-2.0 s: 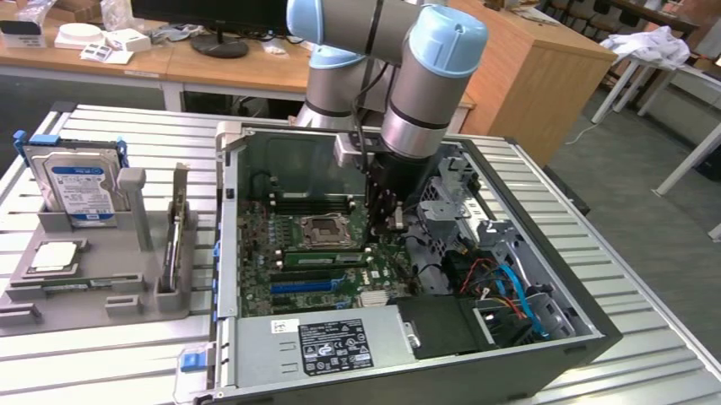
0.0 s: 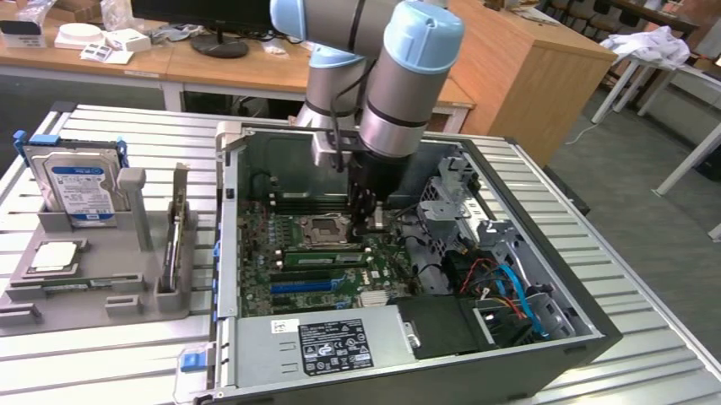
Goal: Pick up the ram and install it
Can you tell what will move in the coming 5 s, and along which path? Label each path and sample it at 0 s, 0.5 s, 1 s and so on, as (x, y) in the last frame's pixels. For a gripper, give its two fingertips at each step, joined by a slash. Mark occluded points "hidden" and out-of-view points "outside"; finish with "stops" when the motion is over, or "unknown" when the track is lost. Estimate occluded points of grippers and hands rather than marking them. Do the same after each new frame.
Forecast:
gripper: (352, 241)/(352, 241) (346, 241)/(346, 241) (341, 241)/(341, 241) (337, 241)/(337, 242) (332, 241)/(332, 242) (327, 241)/(327, 242) (324, 242)/(324, 242) (320, 242)/(320, 242) stops

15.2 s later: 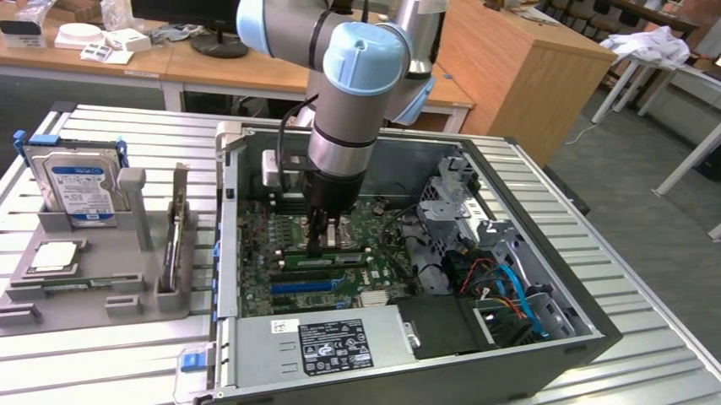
gripper: (312, 256)/(313, 256) (312, 256)/(312, 257) (312, 256)/(312, 257) (313, 253)/(313, 253) (314, 248)/(314, 248) (316, 242)/(316, 242) (317, 236)/(317, 236) (318, 230)/(318, 230) (319, 226)/(319, 226) (320, 221)/(320, 221) (321, 216)/(321, 216)

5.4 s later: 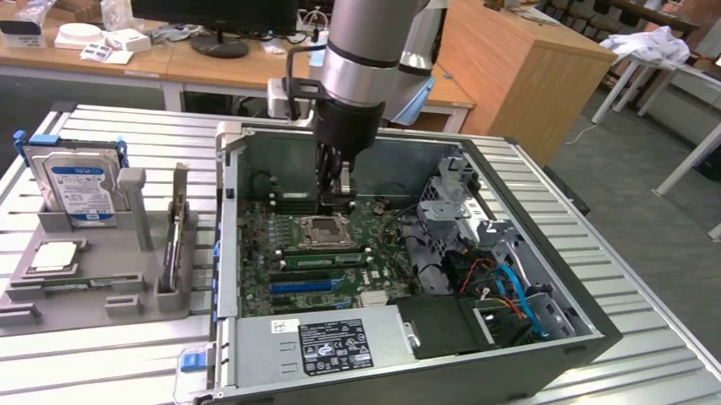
gripper: (322, 211)/(322, 212) (323, 207)/(323, 207) (324, 203)/(324, 204) (325, 200)/(325, 200) (325, 196)/(326, 197) (326, 192)/(326, 193) (327, 189)/(327, 189) (327, 188)/(328, 188) (327, 188)/(328, 188) (331, 188)/(331, 188) (336, 188)/(336, 188)

